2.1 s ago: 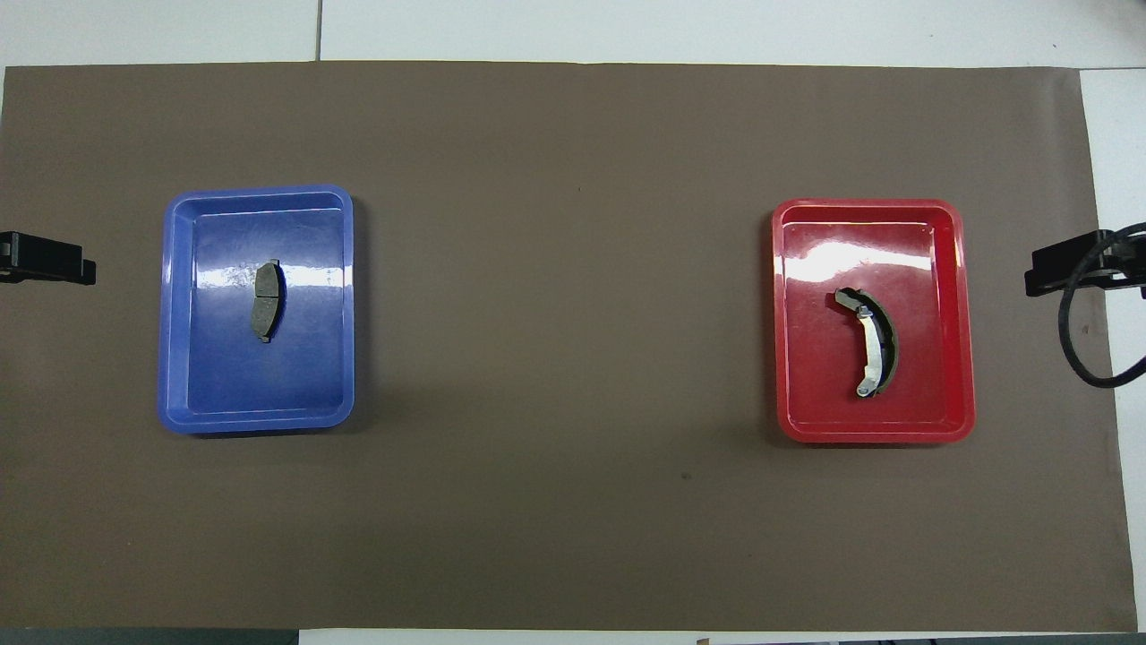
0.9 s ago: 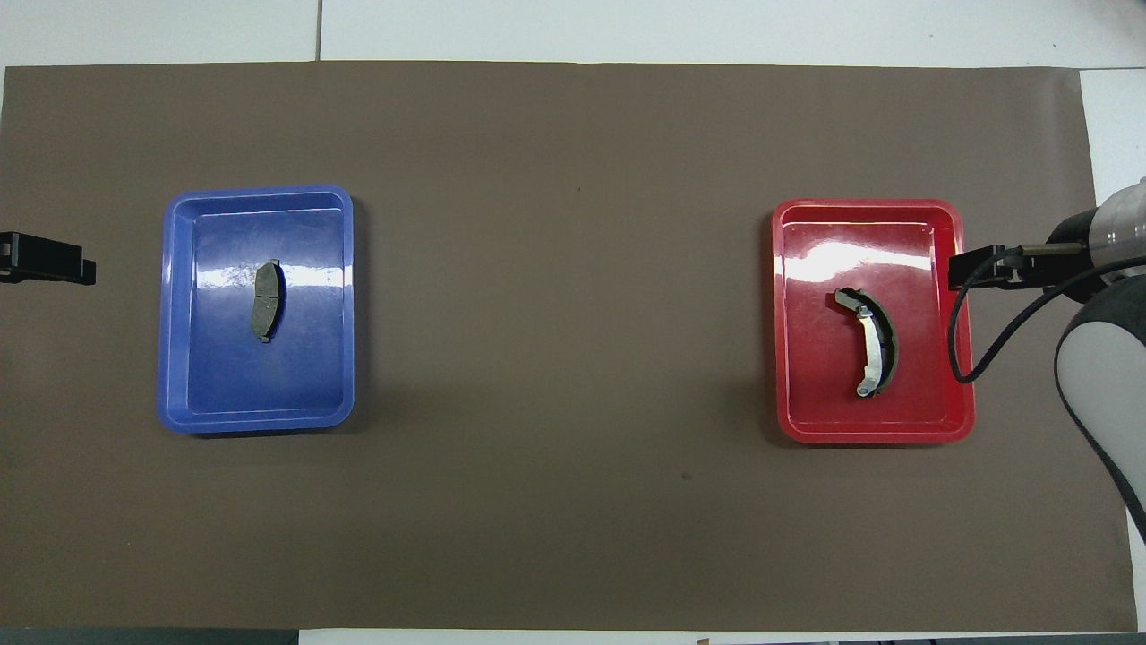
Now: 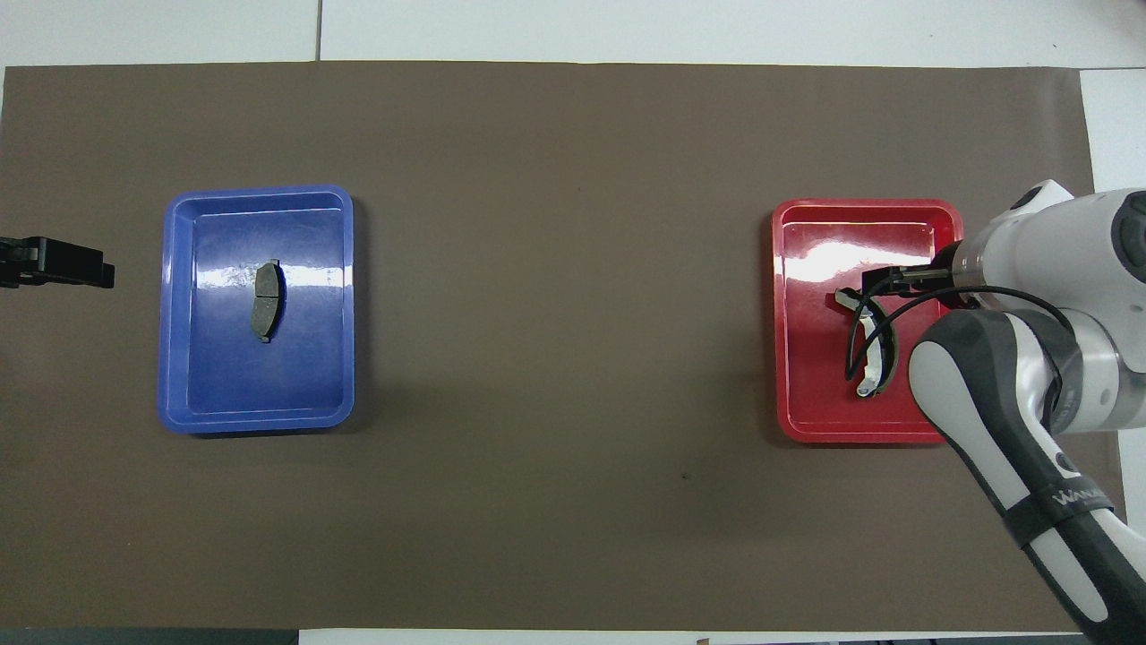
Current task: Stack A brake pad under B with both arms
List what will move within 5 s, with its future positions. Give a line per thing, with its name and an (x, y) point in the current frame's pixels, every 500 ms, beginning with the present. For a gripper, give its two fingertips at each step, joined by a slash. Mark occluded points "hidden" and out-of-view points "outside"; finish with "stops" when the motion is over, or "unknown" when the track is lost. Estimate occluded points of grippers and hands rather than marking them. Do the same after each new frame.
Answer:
small dark brake pad: (267, 301) (267, 301) (267, 301) (266, 301) (262, 298) (308, 290) (475, 302) (551, 317) stops
curved silver and black brake shoe: (870, 340) (870, 340) (870, 340) (870, 340) (870, 337) (882, 303) (842, 276) (786, 277) (713, 277) (634, 295) (586, 304)
robot's left gripper: (95, 272)/(5, 275) (183, 291)/(110, 285) (286, 301)/(223, 298) (286, 291)/(230, 290) (270, 282)/(244, 282) (311, 264)/(283, 264) (497, 283)/(470, 286) (558, 283)/(514, 290) (461, 261)/(391, 269) (258, 252)/(178, 256) (66, 262)/outside
robot's right gripper: (945, 285)/(873, 286) (915, 315)/(849, 322) (901, 326)/(838, 332) (899, 332)/(845, 341) (889, 332)/(861, 337) (909, 296)/(878, 300) (862, 268)/(831, 273) (813, 271)/(782, 275) (729, 269)/(699, 271) (648, 292)/(619, 292) (604, 302)/(575, 302)

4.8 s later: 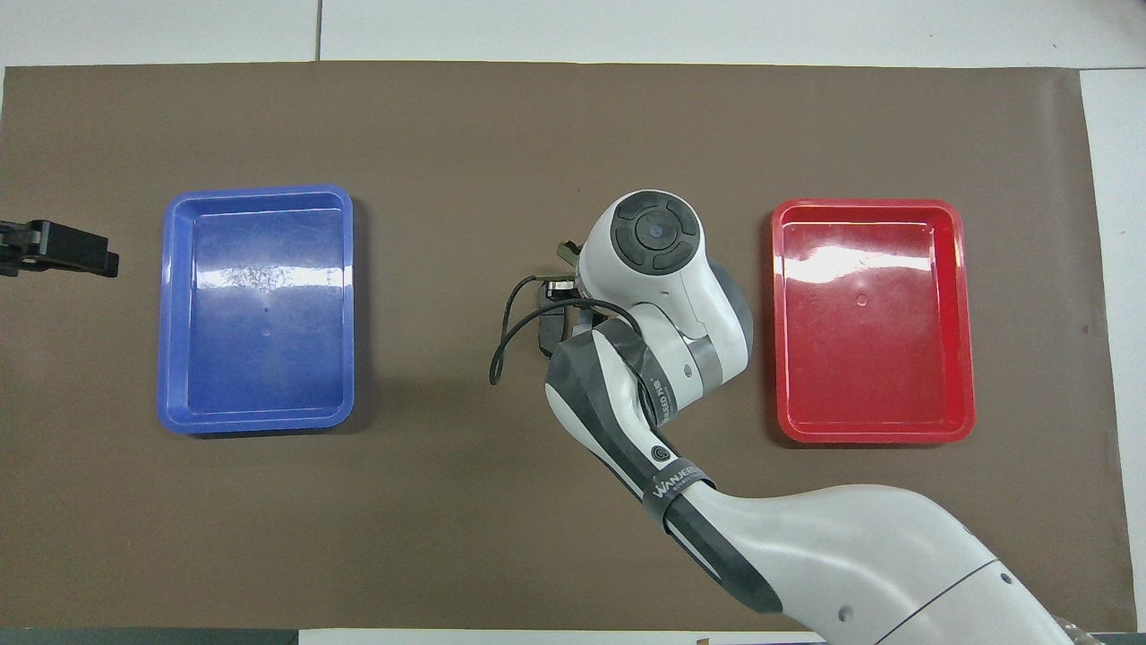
curved silver and black brake shoe: (591, 301) (577, 310) (573, 312) (569, 316) (556, 322) stops
robot's right gripper: (608, 300)/(579, 299) (598, 309)/(569, 309) (592, 310)/(563, 310) (588, 314)/(561, 314) (578, 318)/(550, 319) (584, 318)/(556, 318) (584, 319)/(556, 320) (598, 316)/(537, 318) (678, 259)/(610, 252) (898, 245)/(818, 227) (1089, 302)/(992, 280)

